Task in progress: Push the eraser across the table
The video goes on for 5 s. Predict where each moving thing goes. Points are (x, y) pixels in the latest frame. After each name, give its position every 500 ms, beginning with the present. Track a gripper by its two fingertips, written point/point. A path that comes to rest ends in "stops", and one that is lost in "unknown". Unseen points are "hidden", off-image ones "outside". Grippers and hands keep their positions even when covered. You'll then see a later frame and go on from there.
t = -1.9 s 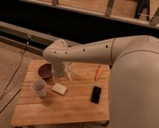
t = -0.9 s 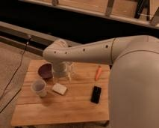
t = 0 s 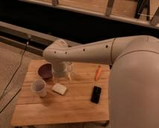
robot's right gripper: (55, 84)/(71, 82) (55, 84)/(71, 82) (55, 84)/(71, 82) (55, 84)/(71, 82) (55, 84)/(71, 82) (55, 84)/(71, 82) (55, 84)/(71, 82) (55, 84)/(71, 82) (55, 84)/(71, 82) (55, 84)/(71, 82) (62, 80)/(77, 79)

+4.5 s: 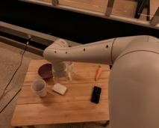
black eraser: (96, 95) (96, 95) (96, 95) (96, 95) (96, 95) (96, 95) (96, 95) (96, 95) (96, 95) (96, 96) (94, 99)
robot's right gripper: (55, 84)/(71, 82) (62, 80)/(77, 79) (73, 77)/(87, 76) (82, 76)/(96, 76) (90, 77)/(103, 78) (95, 80)/(108, 81) (95, 82)/(108, 83) (97, 85)/(110, 85) (98, 86)/(111, 87) (98, 88)/(111, 88) (96, 91)/(109, 90)

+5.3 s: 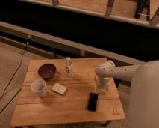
black eraser: (93, 102) (91, 105) (90, 107) (90, 107) (90, 107) (90, 107) (90, 107) (89, 107) (88, 108) (85, 110) (83, 110)
robot's right gripper: (94, 93)/(107, 92) (91, 97)/(104, 95) (86, 97)/(98, 95) (84, 95)/(97, 93) (92, 95)/(106, 94) (95, 100)/(108, 99) (95, 101)/(108, 100) (93, 102)/(106, 100) (89, 102)/(102, 99) (83, 103)/(96, 100) (79, 103)/(91, 100)

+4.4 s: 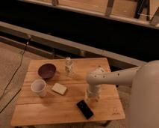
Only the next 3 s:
black eraser: (85, 110) (83, 110) (81, 111) stops
robot's right gripper: (84, 103)/(97, 100) (79, 103)/(92, 100) (75, 105)/(88, 101) (74, 105)/(87, 100) (83, 101)/(96, 97) (91, 101)/(104, 99) (93, 105)/(106, 103)

